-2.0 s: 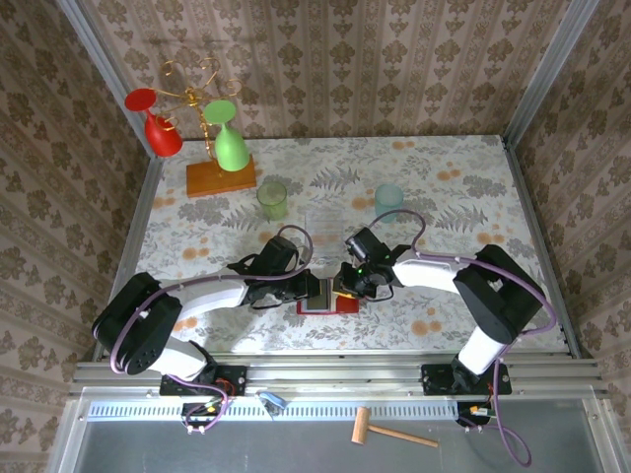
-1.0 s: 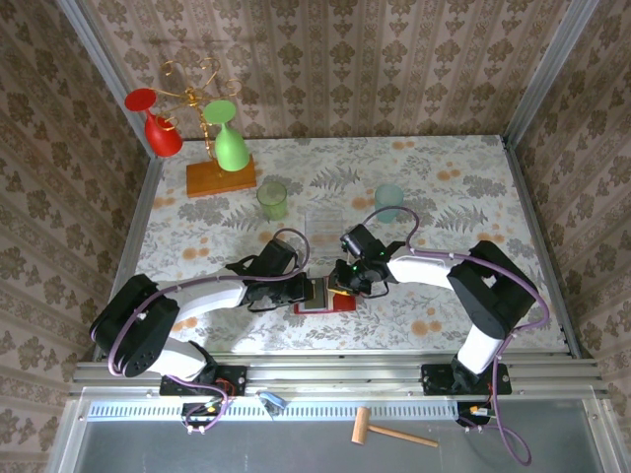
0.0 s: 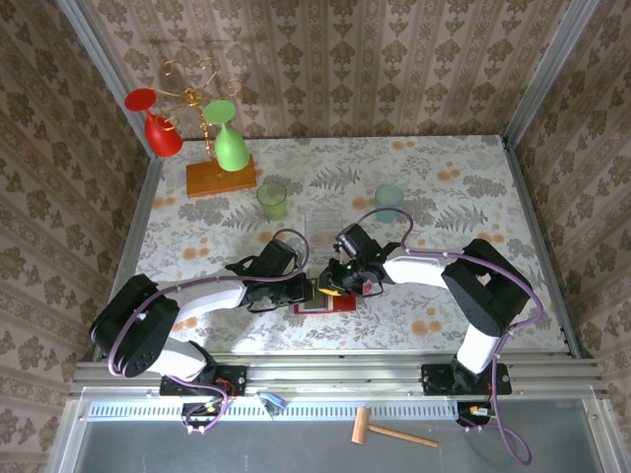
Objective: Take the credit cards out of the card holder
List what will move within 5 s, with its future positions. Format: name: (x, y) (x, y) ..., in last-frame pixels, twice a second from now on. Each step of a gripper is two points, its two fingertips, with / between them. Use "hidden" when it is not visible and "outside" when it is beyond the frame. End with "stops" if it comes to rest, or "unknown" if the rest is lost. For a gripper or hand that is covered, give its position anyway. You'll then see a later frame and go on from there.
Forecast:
robot's right gripper: (320, 288)/(324, 290) (319, 289)/(325, 292) (320, 285)/(327, 288) (325, 285)/(331, 288) (325, 287)/(331, 289) (320, 285)/(325, 288) (321, 290)/(326, 293) (324, 290)/(330, 292) (324, 280)/(336, 285) (330, 284)/(338, 287) (330, 288)/(336, 291)

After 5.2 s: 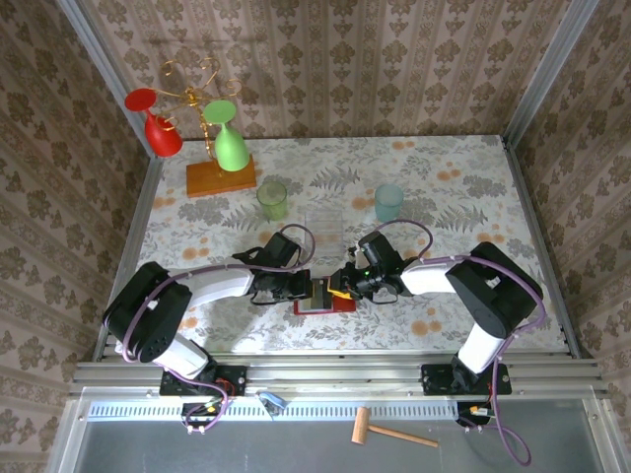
black credit card: (320, 294) (321, 294) (321, 294) (328, 292) (334, 292) stops
robot's right gripper: (329, 288)/(334, 291) (329, 288)/(332, 290) (331, 288)/(332, 289) (338, 285)/(339, 286) (343, 287)/(344, 288) (344, 289)/(346, 290) (338, 286)/(342, 288) (338, 288)/(342, 290) (338, 292)/(341, 294) (340, 295)/(342, 296) (341, 289)/(341, 289)

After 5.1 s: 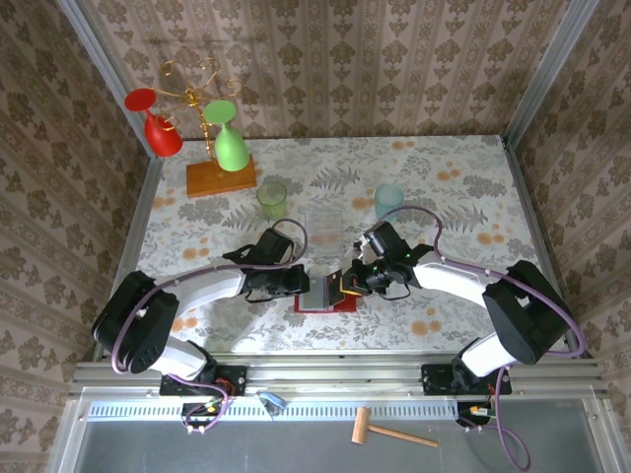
black credit card: (335, 288) (343, 282) (349, 284) (342, 267) (335, 250) (329, 240) (327, 240) (325, 241) (325, 247) stops
robot's left gripper: (307, 288)/(308, 288) (294, 281)/(296, 280) (283, 278)/(291, 275) (273, 276)/(282, 272) (269, 274)/(279, 271) (267, 272)/(276, 269) (263, 270)/(272, 266) (262, 272)/(271, 268) (261, 273)/(269, 269) (259, 275)/(268, 270) (266, 277)/(275, 274)
robot's right gripper: (342, 289)/(342, 289) (351, 284)/(351, 284) (359, 282)/(359, 282) (349, 265)/(349, 265) (342, 244)/(342, 244) (334, 231)/(334, 231) (330, 228)/(330, 228) (331, 236)/(331, 236) (330, 242)/(330, 242) (330, 244)/(330, 239) (328, 233)/(329, 227)

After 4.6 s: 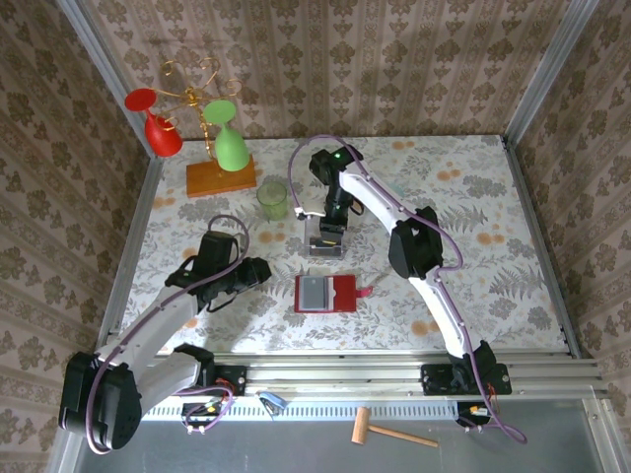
robot's left gripper: (260, 275)/(268, 271) (270, 277)/(278, 273) (283, 273)/(291, 271) (291, 274)/(299, 272) (296, 287)/(299, 286) (297, 290)/(299, 290) (298, 291)/(299, 291) stops
robot's right gripper: (329, 241)/(329, 236) (330, 236)/(331, 229) (328, 248)/(333, 243) (316, 263)/(322, 261) (320, 282)/(325, 282) (315, 283)/(320, 283) (314, 285)/(320, 286) (313, 285)/(320, 286) (313, 287)/(321, 288) (315, 287)/(323, 288) (319, 289)/(328, 290)

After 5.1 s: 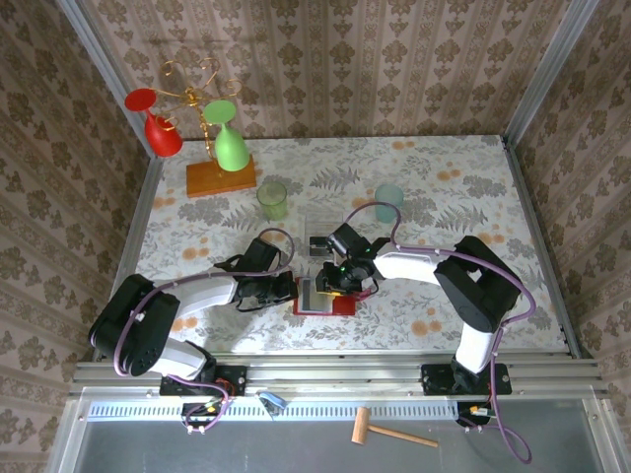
robot's left gripper: (296, 295)/(297, 295) (302, 287)/(302, 287) (309, 288)/(309, 287) (309, 290)/(309, 290) (309, 291)/(309, 291) (311, 290)/(311, 290) (320, 283)/(321, 283) (333, 287)/(333, 287) (340, 287)/(341, 287) (334, 278)/(335, 278) (319, 277)/(319, 277)
robot's right gripper: (320, 289)/(328, 291) (320, 289)/(328, 291) (320, 289)/(328, 291) (320, 289)/(328, 291) (320, 289)/(328, 291) (321, 287)/(330, 288) (335, 281)/(344, 284) (349, 285)/(358, 288) (351, 285)/(361, 287) (351, 290)/(361, 293) (348, 290)/(356, 292)

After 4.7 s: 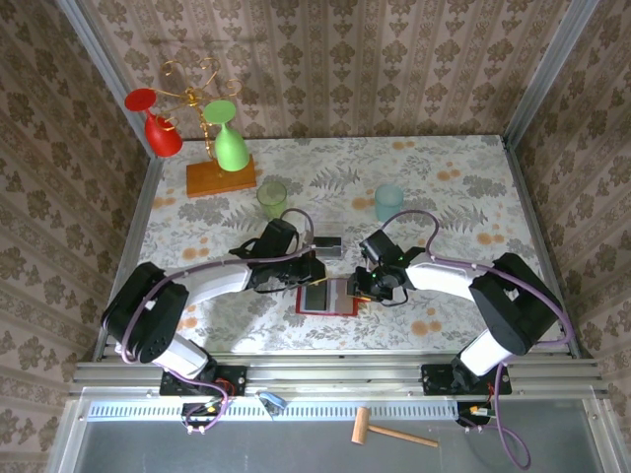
robot's left gripper: (327, 275)/(327, 275) (316, 279)/(316, 279) (309, 286)/(309, 286) (305, 293)/(306, 293) stops
robot's right gripper: (351, 292)/(359, 295) (346, 288)/(355, 290) (344, 281)/(352, 284) (324, 283)/(332, 285) (315, 284)/(323, 287) (315, 286)/(322, 288) (315, 286)/(322, 289) (316, 286)/(324, 289) (317, 282)/(324, 284) (318, 290)/(325, 293) (317, 293)/(324, 296)

